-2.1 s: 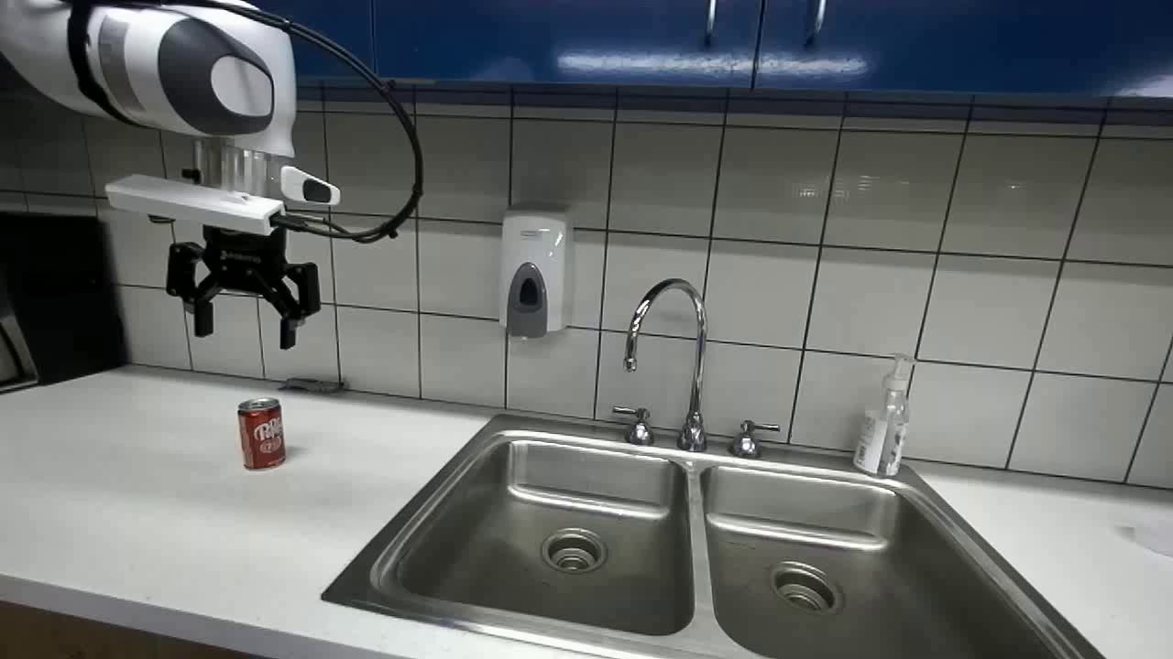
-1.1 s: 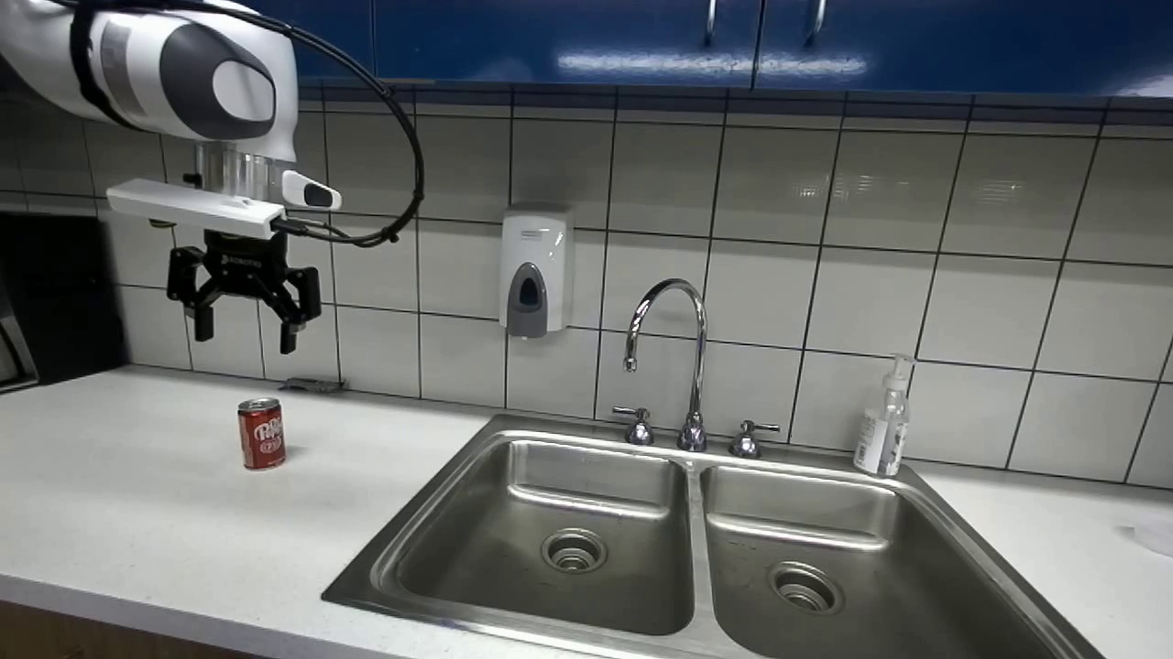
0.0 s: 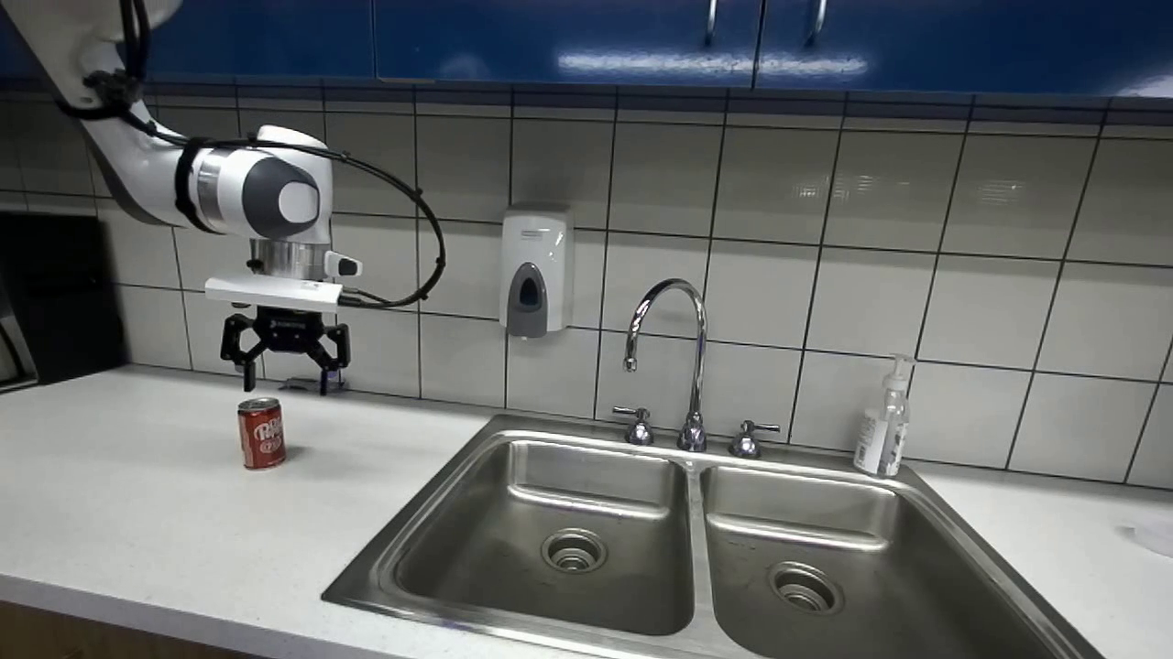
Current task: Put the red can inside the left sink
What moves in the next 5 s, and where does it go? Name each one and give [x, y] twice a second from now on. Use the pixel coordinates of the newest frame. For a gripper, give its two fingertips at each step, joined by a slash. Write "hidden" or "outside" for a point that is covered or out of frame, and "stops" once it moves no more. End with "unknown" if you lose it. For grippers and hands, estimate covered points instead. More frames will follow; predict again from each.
red soda can: [262, 434] [262, 434] [262, 434] [262, 434] [262, 434] [262, 434] [262, 434] [258, 434] [255, 417] [281, 405] [339, 417]
gripper: [323, 393]/[253, 391] [318, 387]/[252, 390] [312, 392]/[250, 391] [295, 393]/[234, 391] [289, 408]/[228, 407] [288, 420]/[226, 419] [284, 432]/[227, 431] [276, 435]/[234, 435] [274, 417]/[231, 417] [299, 405]/[256, 404] [359, 422]/[316, 419]

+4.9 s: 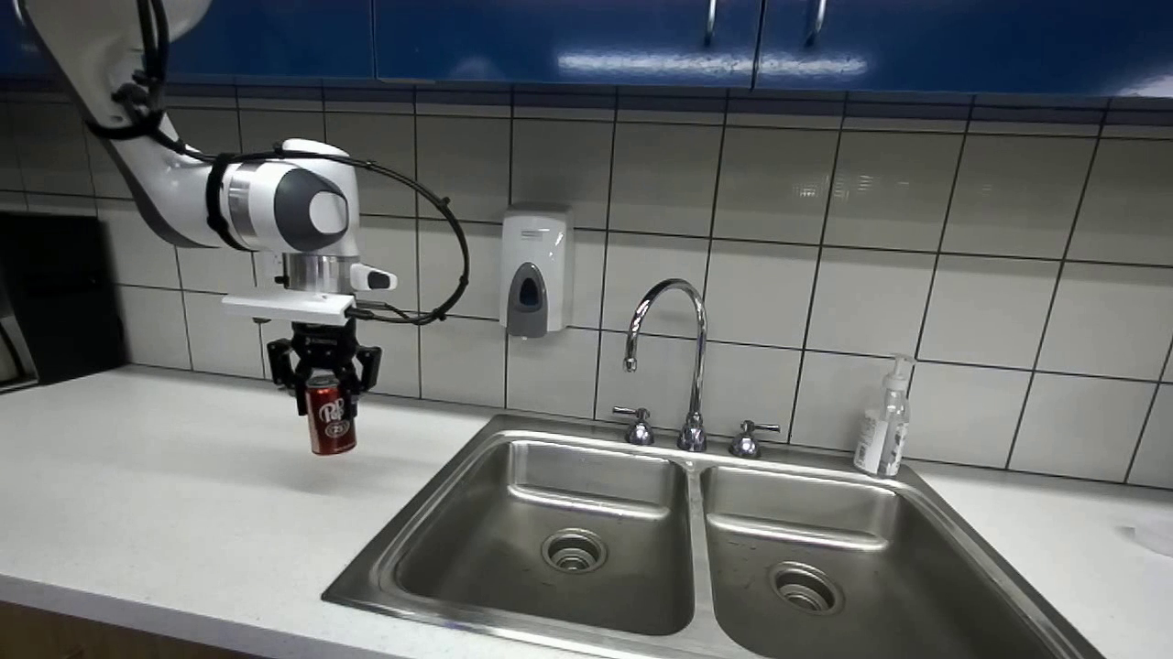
red soda can: [330, 414] [397, 438] [462, 465] [512, 498] [520, 527] [499, 557] [505, 567] [514, 571] [517, 580] stops
gripper: [350, 418]/[308, 416] [415, 444]/[373, 439] [486, 469]/[441, 461] [534, 503]/[488, 496] [545, 533]/[502, 528] [515, 566]/[474, 560] [524, 572]/[482, 565] [533, 575]/[491, 568] [535, 581]/[493, 575] [538, 595]/[496, 589] [545, 592]/[487, 583]

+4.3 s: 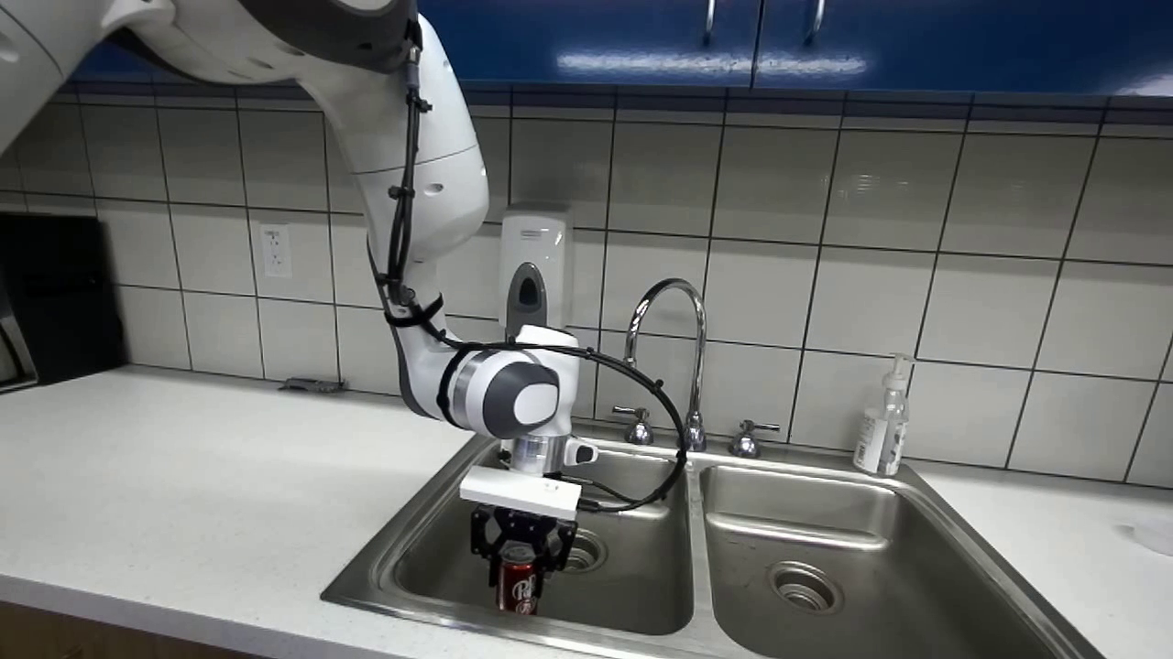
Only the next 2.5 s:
gripper: [537, 595]/[495, 589] [541, 595]/[493, 587] [543, 584]/[481, 575] [551, 512]/[487, 509] [517, 427]/[451, 429] [421, 423]/[349, 425]

